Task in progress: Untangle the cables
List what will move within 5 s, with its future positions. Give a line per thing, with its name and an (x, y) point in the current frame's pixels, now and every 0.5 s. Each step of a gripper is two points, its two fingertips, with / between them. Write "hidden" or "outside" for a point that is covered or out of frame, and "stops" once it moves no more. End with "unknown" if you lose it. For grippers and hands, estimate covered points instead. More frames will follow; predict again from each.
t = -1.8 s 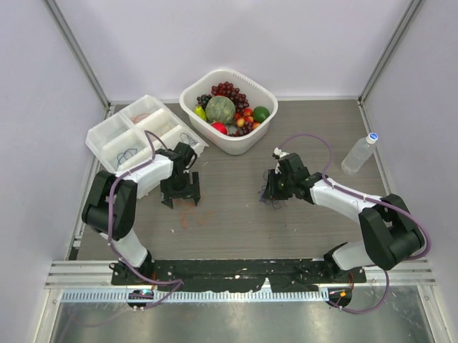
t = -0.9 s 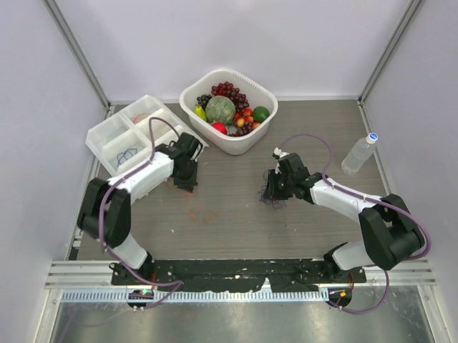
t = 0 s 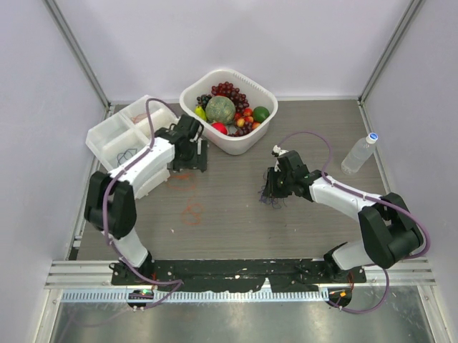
orange cable: (186, 197) (186, 197) (186, 196) (195, 145) (161, 105) (136, 72) (145, 76) (142, 79) (137, 71) (141, 93) (140, 109)
robot's left gripper: (181, 170)/(203, 170) (188, 179)/(200, 179) (196, 178)/(196, 178) (191, 109)/(191, 109) (161, 59)/(161, 59) (133, 35)/(133, 35) (137, 37)/(137, 37) (134, 34)/(135, 34) (129, 26)/(129, 26) (141, 65)/(141, 65) (135, 82)/(136, 82)
robot's right gripper: (264, 194)/(268, 194) (267, 193)/(271, 193) (269, 191)/(273, 191) (264, 188)/(268, 188) (266, 181)/(270, 181) (276, 175)/(281, 174) (281, 176)/(286, 175) stops

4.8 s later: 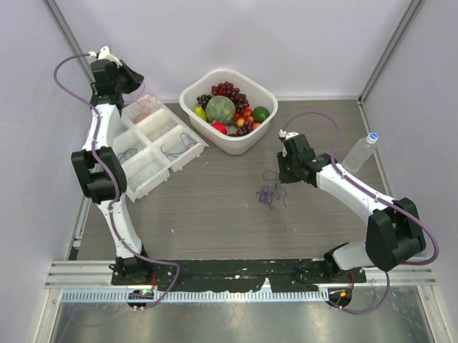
orange cable: (144, 104) (138, 112) stops
purple cable: (270, 196) (270, 196) (270, 196) (262, 197) (253, 198) (244, 198) (239, 197) (239, 197) (238, 197) (235, 189) (226, 170)
black cable: (273, 188) (273, 188) (273, 188) (269, 189) (263, 190) (257, 191) (250, 190) (249, 189) (248, 187) (252, 181) (267, 169)
robot's left gripper: (142, 77)/(142, 77) (137, 86)/(137, 86) (146, 111)/(149, 109) (154, 121)/(167, 113) (205, 182)/(216, 181) (212, 185)/(225, 184) (218, 194)/(231, 194) (224, 196)/(236, 197) (231, 196)/(235, 196) (223, 185)/(223, 185) (182, 156)/(182, 156)
robot's right gripper: (281, 178)/(285, 178) (280, 178)/(285, 177) (280, 178)/(285, 177) (272, 180)/(277, 180) (281, 190)/(285, 189) (239, 198)/(243, 197) (257, 198)/(267, 197) (256, 204)/(262, 205) (260, 201)/(260, 201) (278, 187)/(278, 187) (330, 172)/(330, 173)

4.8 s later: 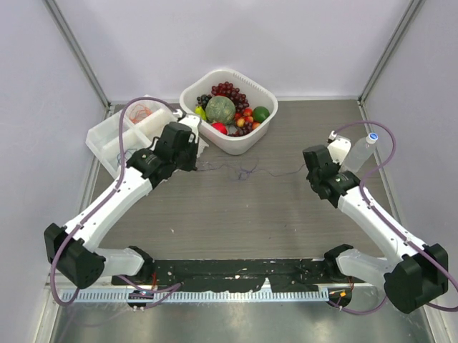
purple cable: (233, 171) (213, 169) hidden (210, 189) stops
black cable: (266, 170) (268, 167) hidden (288, 161) (247, 174) (237, 181) (209, 154) (184, 133) (182, 126) (179, 131) (175, 147)
robot's left gripper: (195, 159)/(195, 160) (161, 154)/(161, 154) (160, 150)/(160, 150) (203, 170)/(214, 172) (222, 158)/(238, 163) (239, 161)/(242, 162) (215, 133)/(215, 133) (190, 113)/(190, 113) (187, 102)/(187, 102) (182, 107)/(182, 107) (179, 139)/(179, 139)
robot's right gripper: (320, 173)/(320, 173) (358, 168)/(358, 168) (364, 163)/(364, 163) (304, 154)/(304, 154) (262, 156)/(262, 156) (244, 159)/(244, 159) (252, 148)/(260, 147) (262, 146)/(272, 146) (264, 146)/(273, 146) (262, 144)/(271, 145) (261, 151)/(269, 152)

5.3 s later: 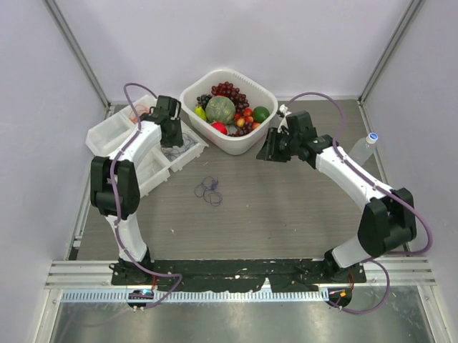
purple cable: (209, 191) (209, 191) (209, 191) (209, 191) (210, 191) (213, 181) (208, 179) (205, 179) (222, 181) (234, 174) (240, 171)
robot's left gripper: (173, 146)/(180, 145) (180, 160)/(193, 157) (206, 186)/(216, 185) (196, 185)/(211, 184) (200, 191)/(206, 191) (192, 176)/(192, 176) (200, 161)/(200, 161) (207, 170)/(207, 170) (221, 171)/(221, 171) (230, 157)/(230, 157) (236, 155)/(236, 155)
robot's right gripper: (257, 158)/(263, 159) (227, 180)/(234, 180) (219, 197)/(226, 194) (219, 200)/(225, 197) (221, 198)/(221, 198) (247, 183)/(247, 183) (284, 162)/(284, 162) (263, 183)/(276, 178) (244, 177)/(256, 172) (249, 172)/(260, 167) (249, 167)/(259, 162)

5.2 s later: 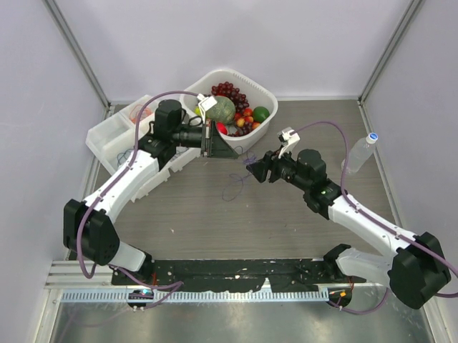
purple cable: (240, 171) (243, 167) (243, 165) (242, 166) (237, 184) (232, 201) (232, 208) stops
robot's left gripper: (238, 156)/(238, 156) (240, 153)/(240, 153) (224, 152)/(224, 152) (186, 154)/(186, 154) (203, 160)/(203, 160) (221, 185)/(221, 185) (217, 192)/(231, 197) (218, 201)/(234, 214) (218, 204)/(229, 213) (223, 185)/(242, 199) (230, 200)/(245, 216)
robot's right gripper: (247, 166)/(258, 161) (245, 158)/(250, 156) (295, 150)/(295, 150) (338, 166)/(338, 166) (300, 170)/(300, 170) (242, 191)/(246, 190) (268, 177)/(278, 179) (278, 182)/(287, 184) (280, 184)/(289, 186) (280, 186)/(289, 188) (283, 183)/(292, 185)

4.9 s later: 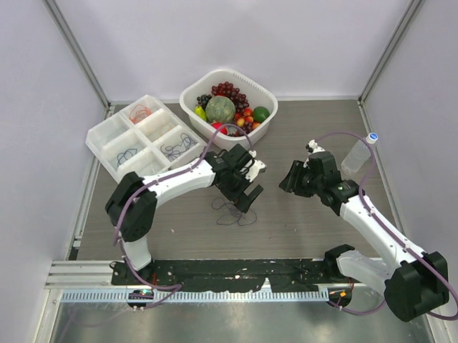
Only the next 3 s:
purple cable: (234, 212) (233, 209) (224, 191) (212, 169) (191, 135) (180, 144) (179, 146)
robot's left gripper: (230, 195)/(246, 211) (231, 203)/(240, 212) (230, 201)/(230, 201) (208, 158)/(208, 158) (185, 125)/(185, 125) (176, 135)/(176, 135) (175, 149)/(176, 149)

